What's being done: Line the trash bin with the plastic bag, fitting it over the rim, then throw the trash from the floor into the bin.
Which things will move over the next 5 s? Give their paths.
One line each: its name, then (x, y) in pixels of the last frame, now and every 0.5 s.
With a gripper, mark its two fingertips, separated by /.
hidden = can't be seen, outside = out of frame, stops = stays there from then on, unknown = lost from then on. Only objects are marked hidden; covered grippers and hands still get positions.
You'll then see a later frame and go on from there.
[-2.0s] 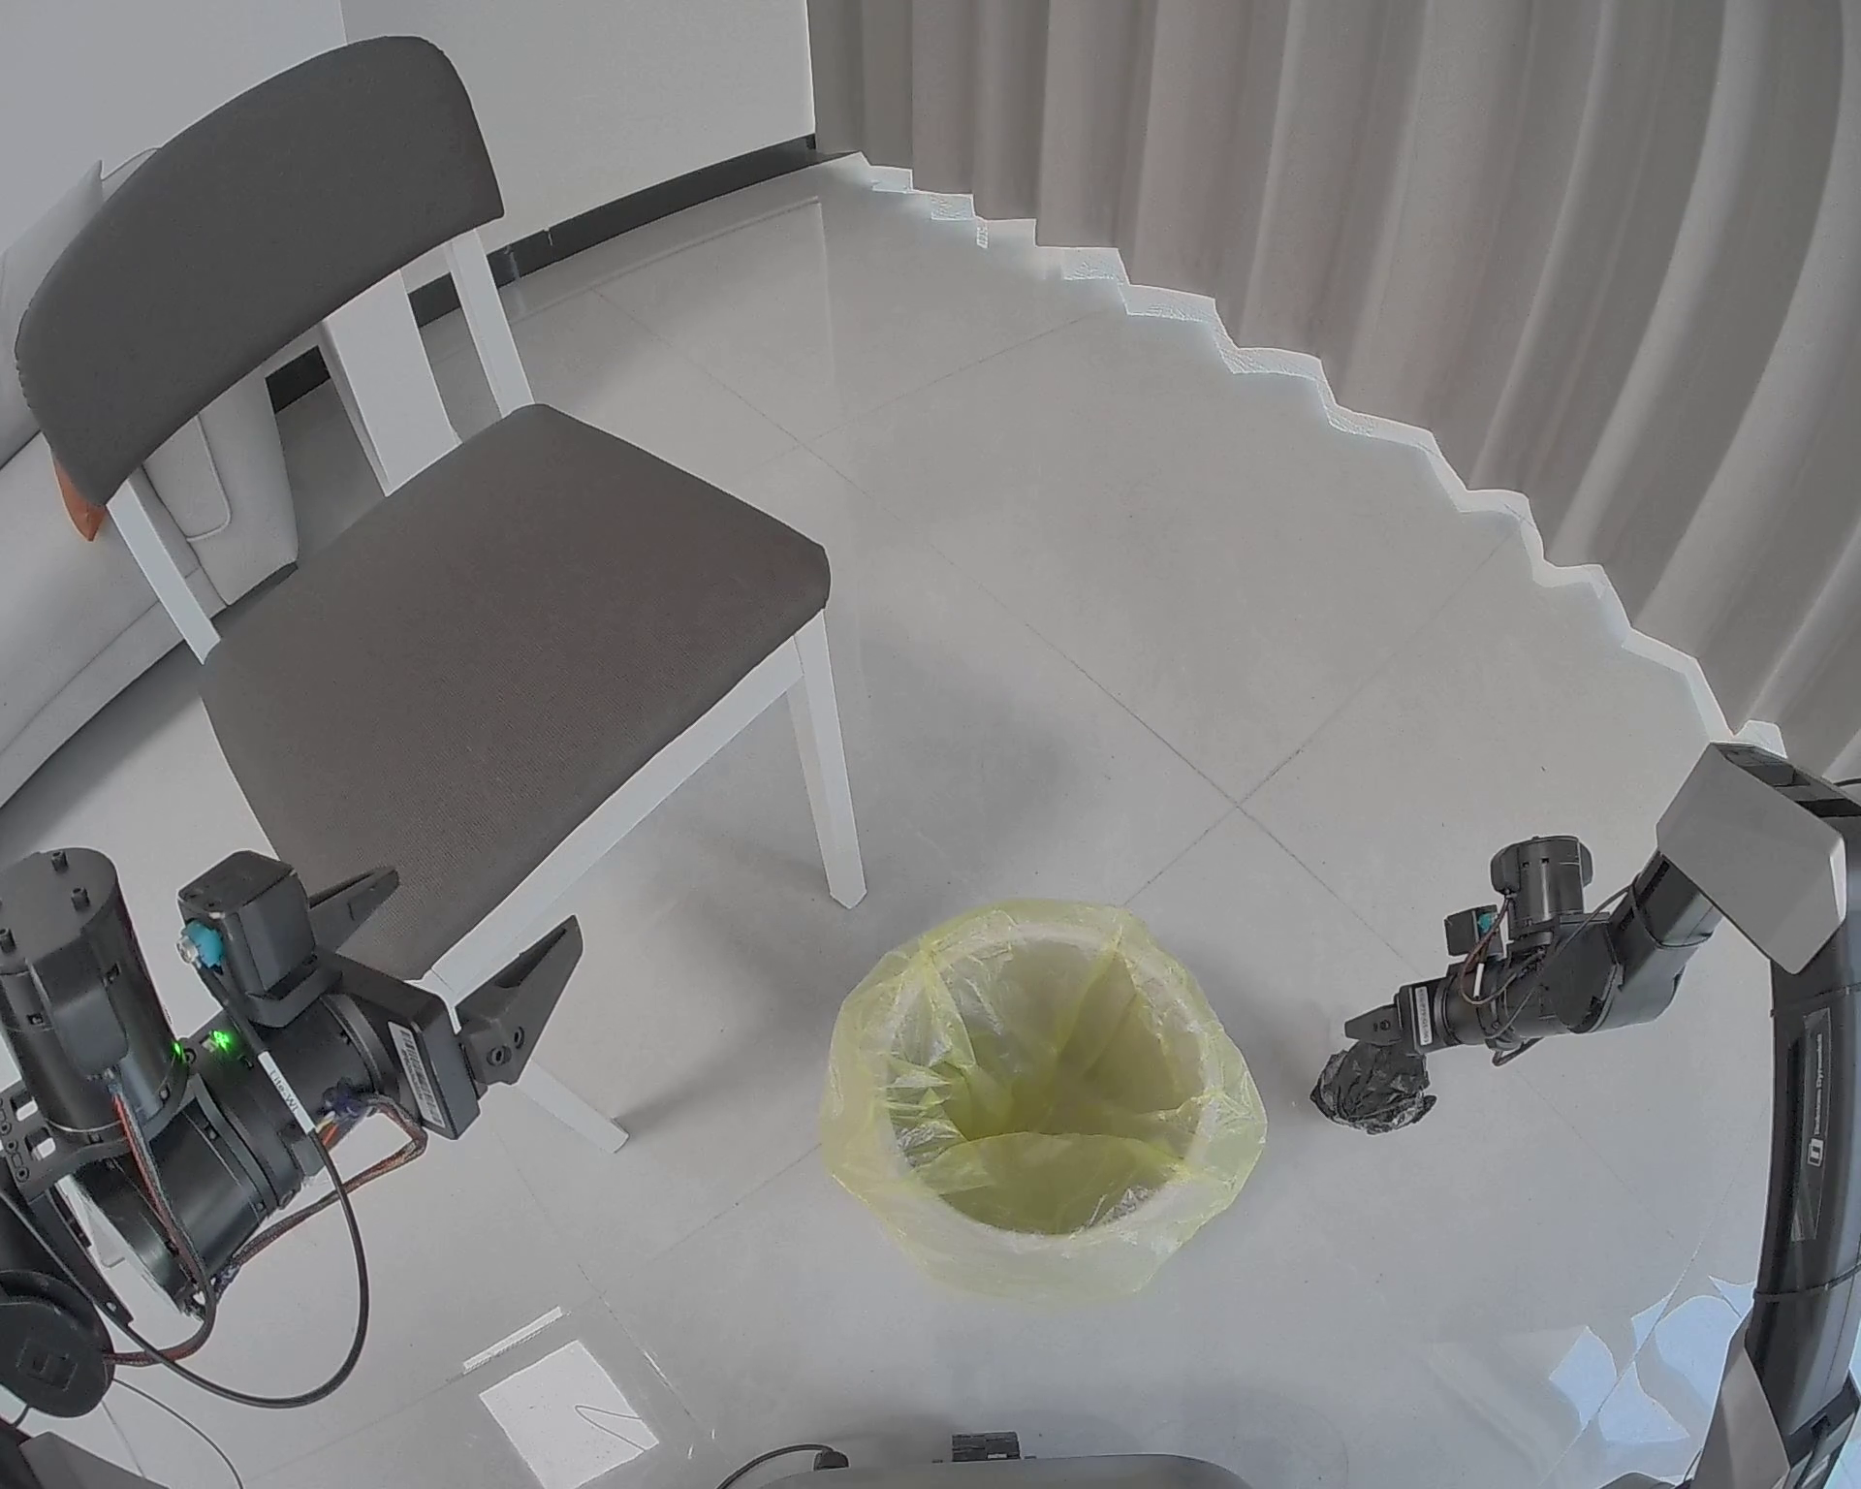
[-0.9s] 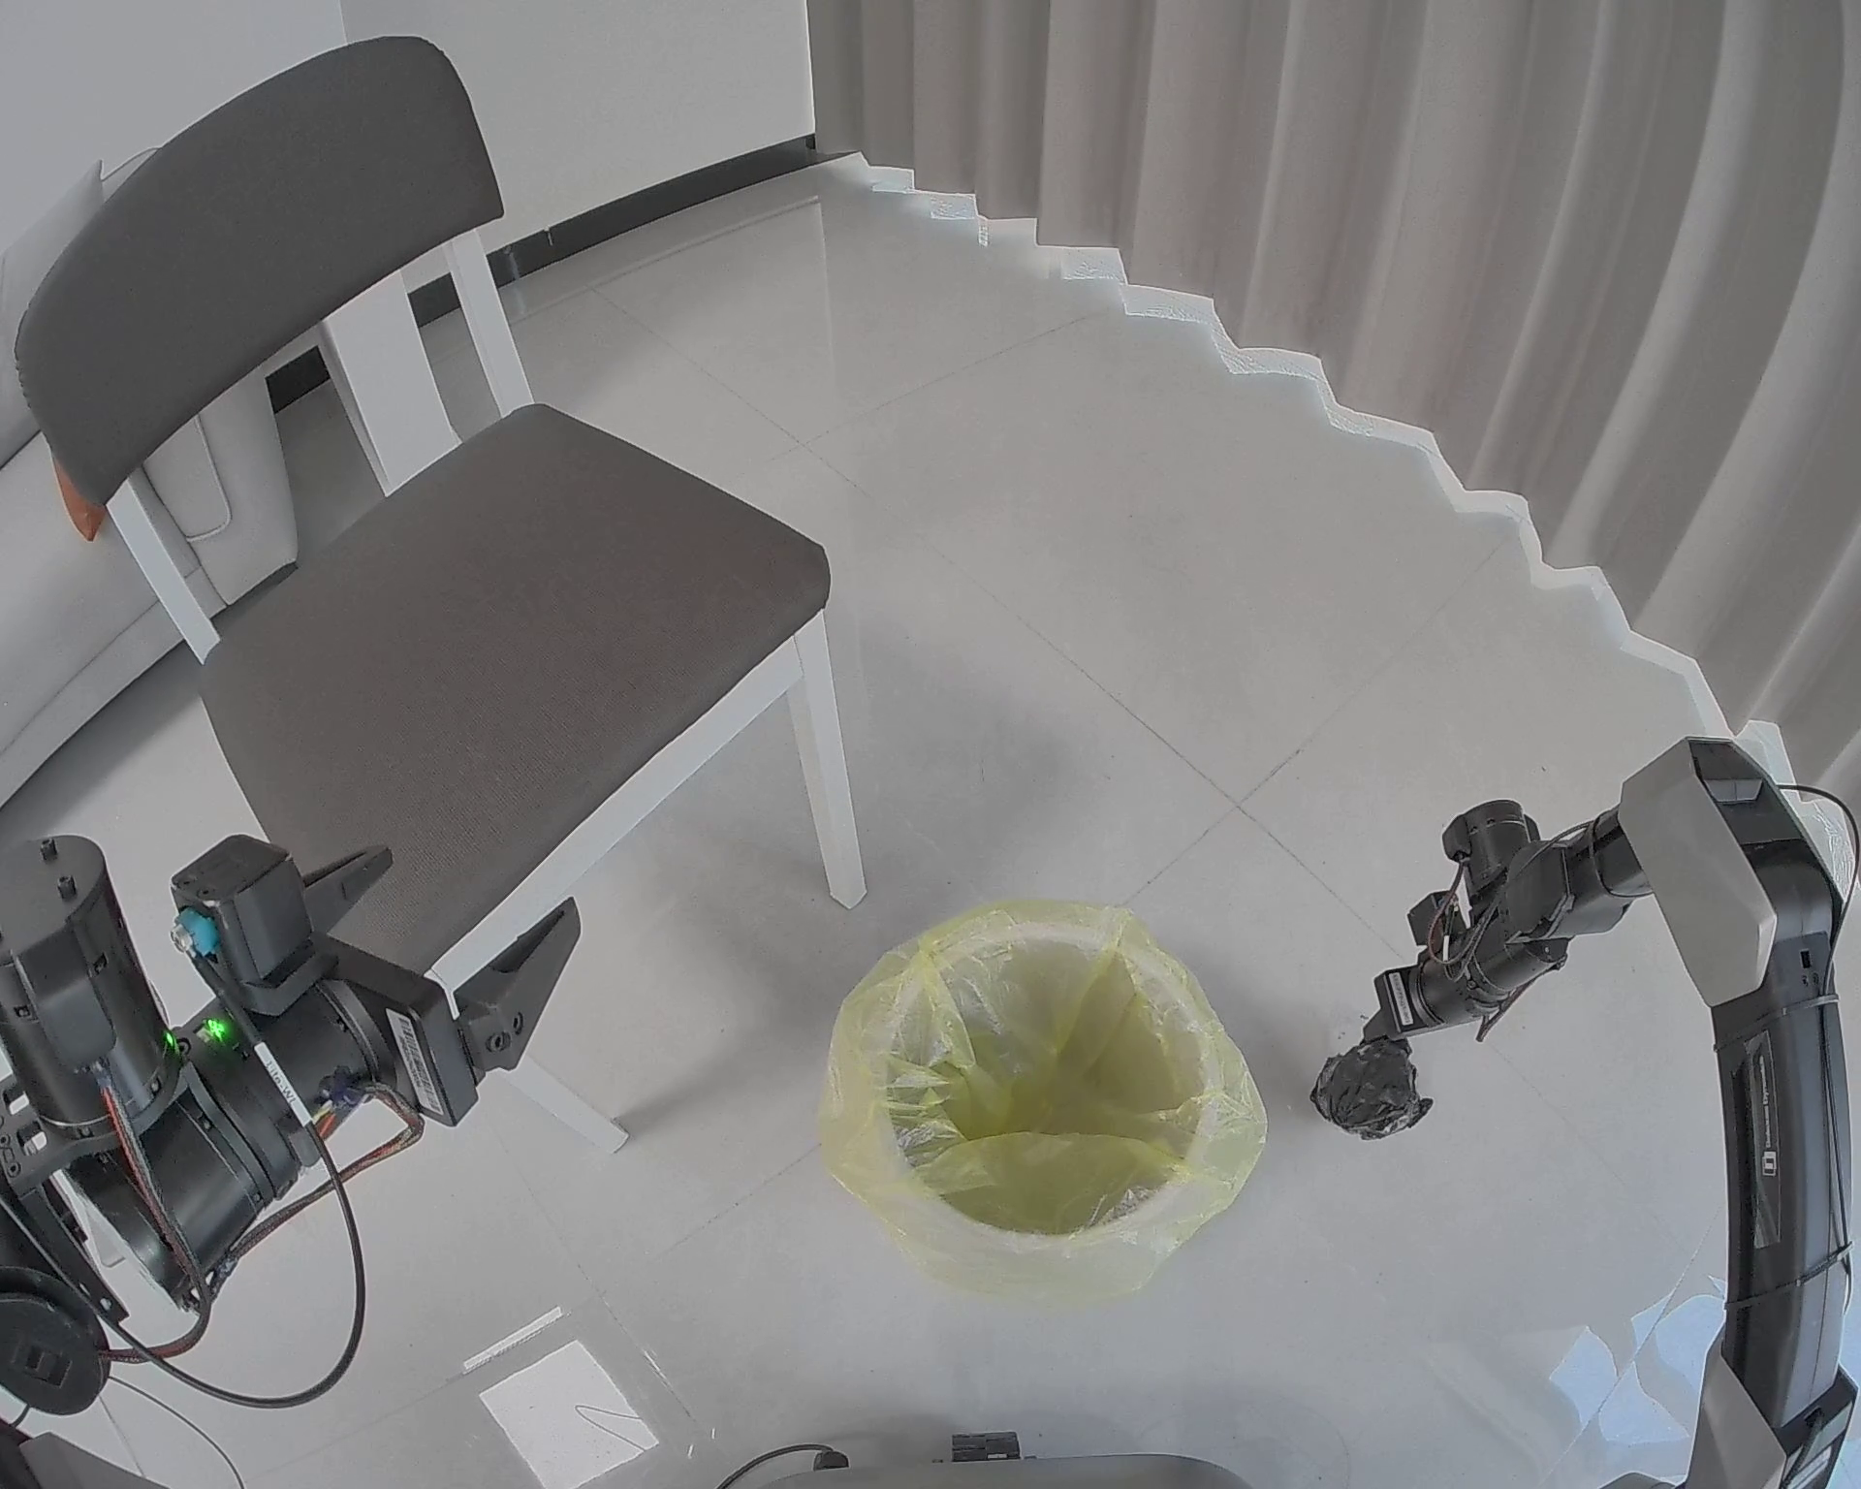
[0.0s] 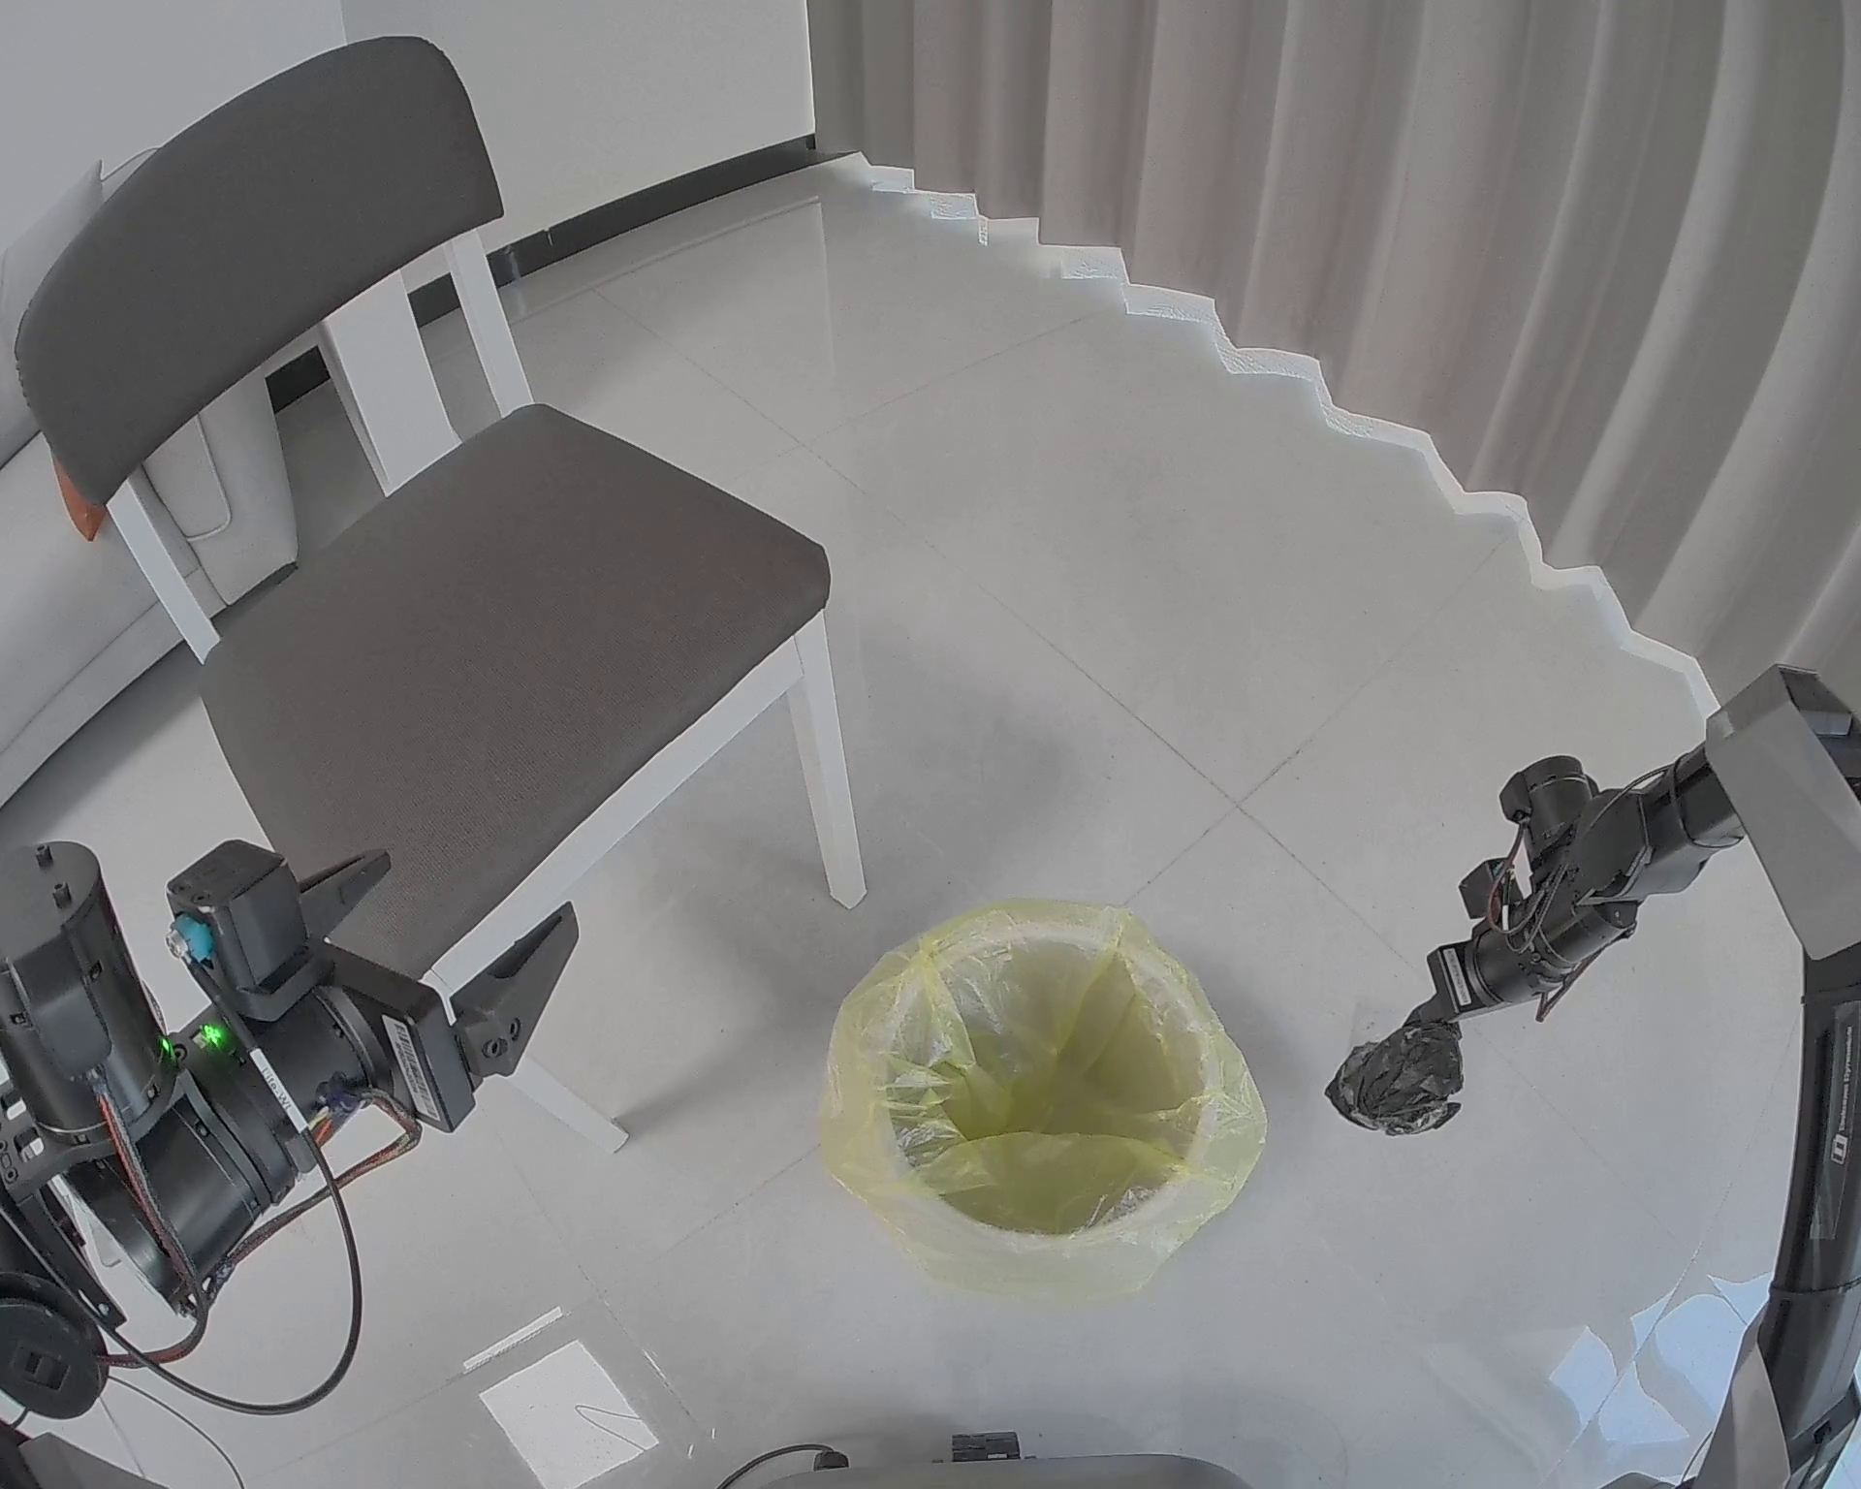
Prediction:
crumpled black plastic trash: (1396, 1079) (1419, 1002) (1303, 946) (1220, 1001) (1153, 1081) (1096, 1139) (1079, 1102) (1079, 1100) (1077, 1112) (1056, 1140) (1056, 1140)
white paper trash: hidden hidden hidden hidden hidden (1061, 1074) (1061, 1035) (1062, 1034) (1067, 1055) (1079, 1120) (1079, 1120)
robot's left gripper: (393, 869)/(571, 930) (383, 877)/(560, 939) (372, 895)/(547, 955) (374, 906)/(548, 963) (375, 900)/(549, 957) (372, 895)/(545, 948) (361, 909)/(532, 963) (360, 925)/(530, 977) (361, 929)/(532, 983) (363, 939)/(532, 988) (474, 949)/(644, 986)
robot's right gripper: (1431, 1017)/(1436, 1016) (1467, 931)/(1471, 929) (1362, 852)/(1367, 849) (1190, 886)/(1195, 882) (1133, 1031)/(1138, 1027) (1109, 1056)/(1113, 1051) (1092, 1032)/(1097, 1027) (1098, 1021)/(1103, 1017) (1076, 1046)/(1132, 995) (1079, 1015)/(1180, 932) (1177, 923)/(1291, 866)

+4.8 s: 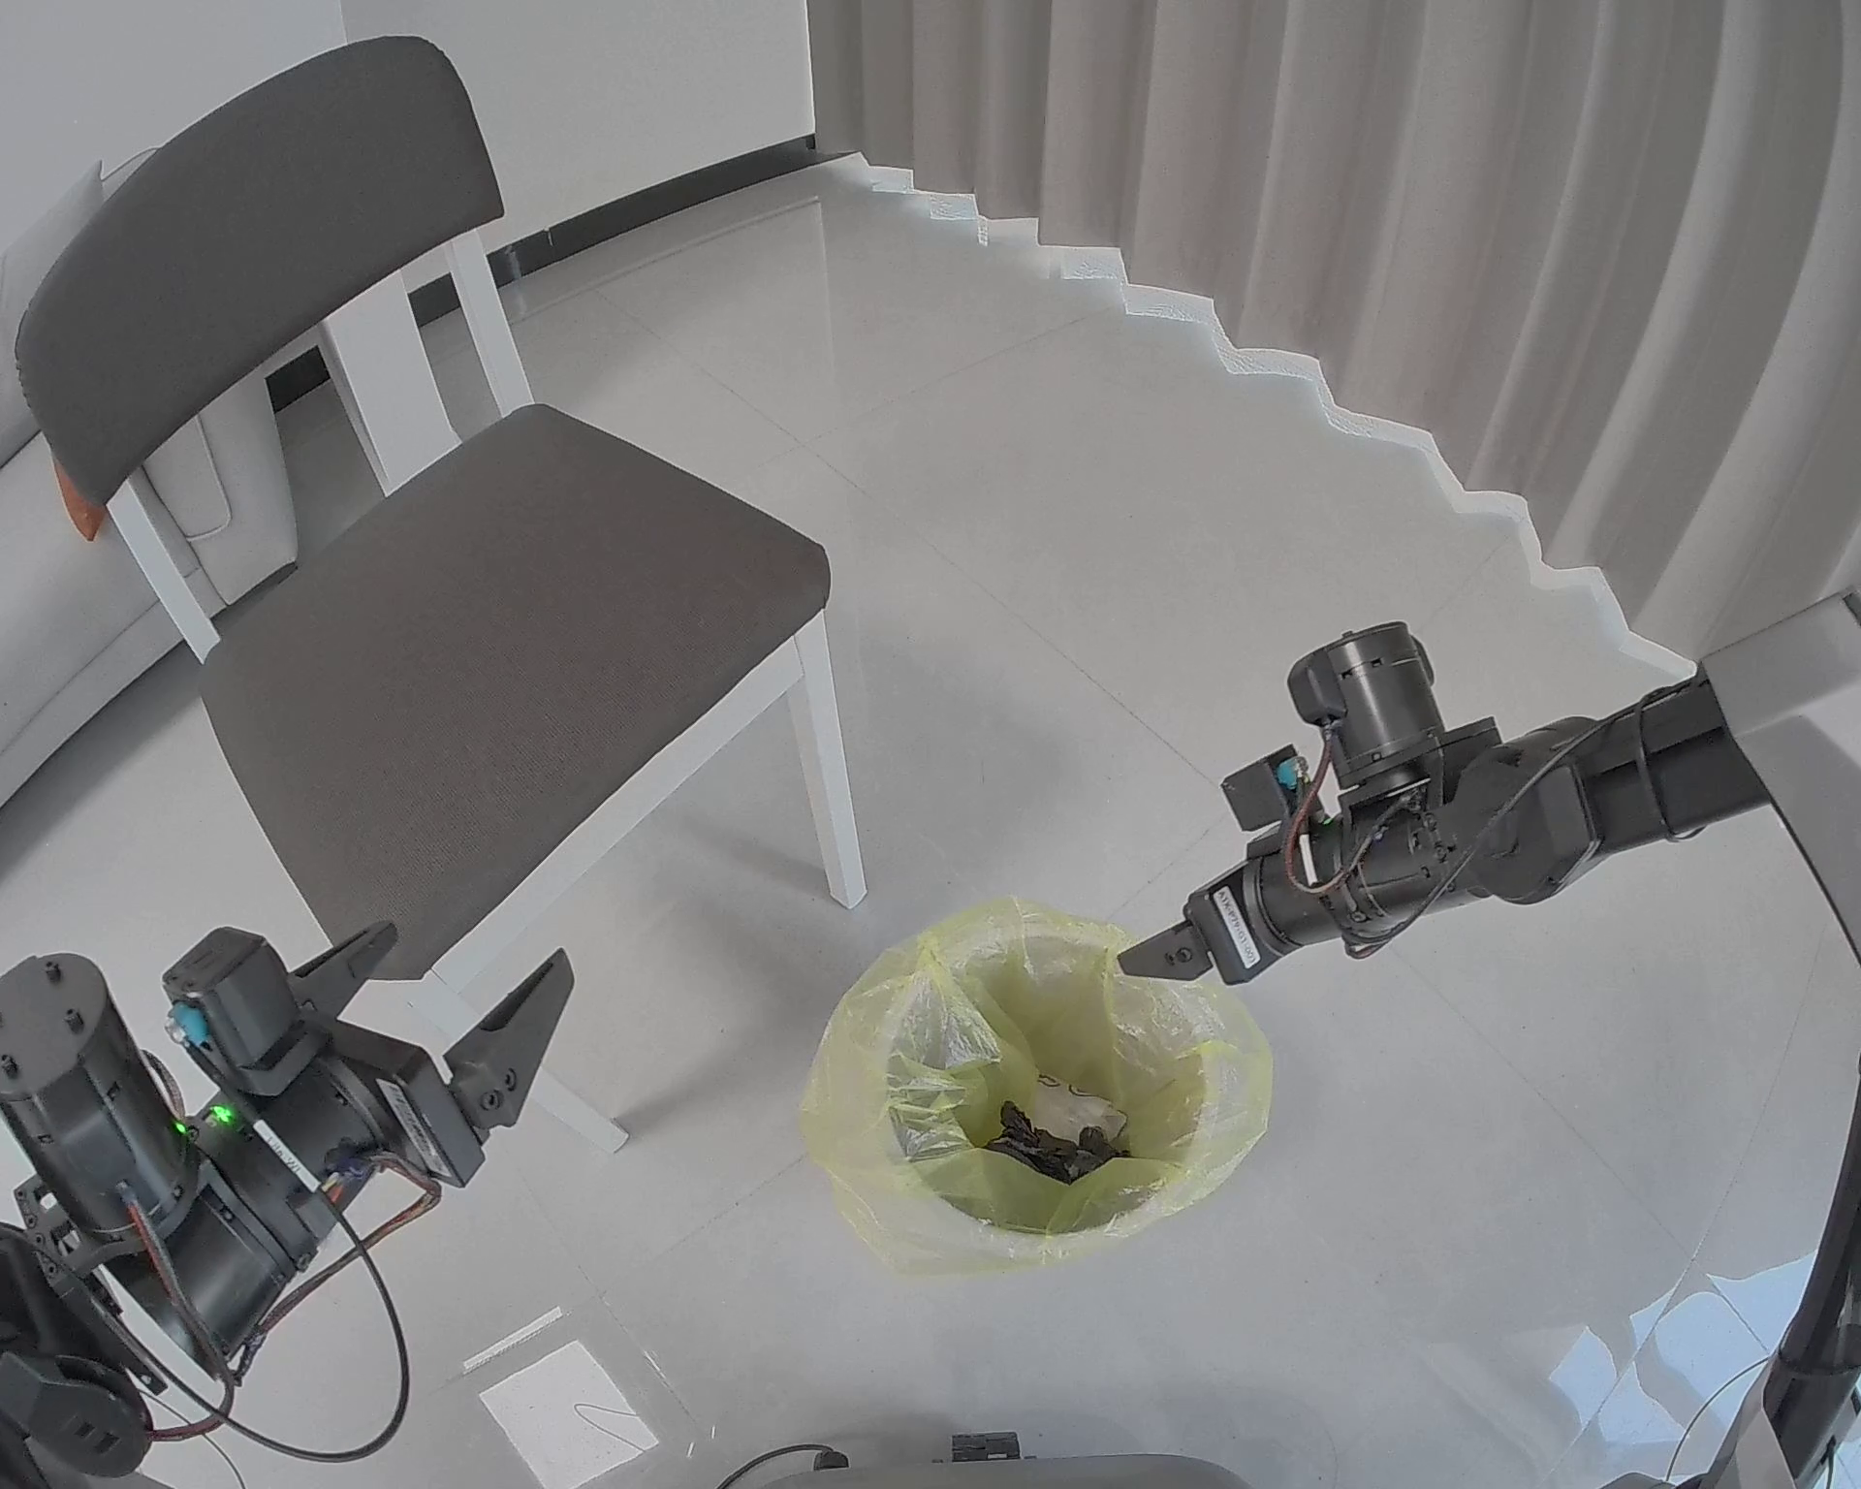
robot's left gripper: (400, 939)/(566, 977) (610, 988)/(770, 1032) (690, 1103)/(820, 1161) (774, 1105)/(893, 1164) (734, 1087)/(854, 1142) (619, 1053)/(752, 1106) (537, 993)/(676, 1038) (503, 968)/(645, 1012) (404, 904)/(554, 940) (196, 907)/(339, 943) (16, 1044)/(124, 1103)
robot's right gripper: (1127, 956)/(1236, 890) (1270, 875)/(1388, 834) (1376, 855)/(1493, 818) (1386, 857)/(1501, 818) (1366, 872)/(1478, 835) (1271, 997)/(1373, 962) (1210, 1057)/(1307, 1019) (1221, 1062)/(1317, 1025) (1319, 939)/(1425, 894) (1564, 868)/(1664, 806) (1816, 1120)/outside

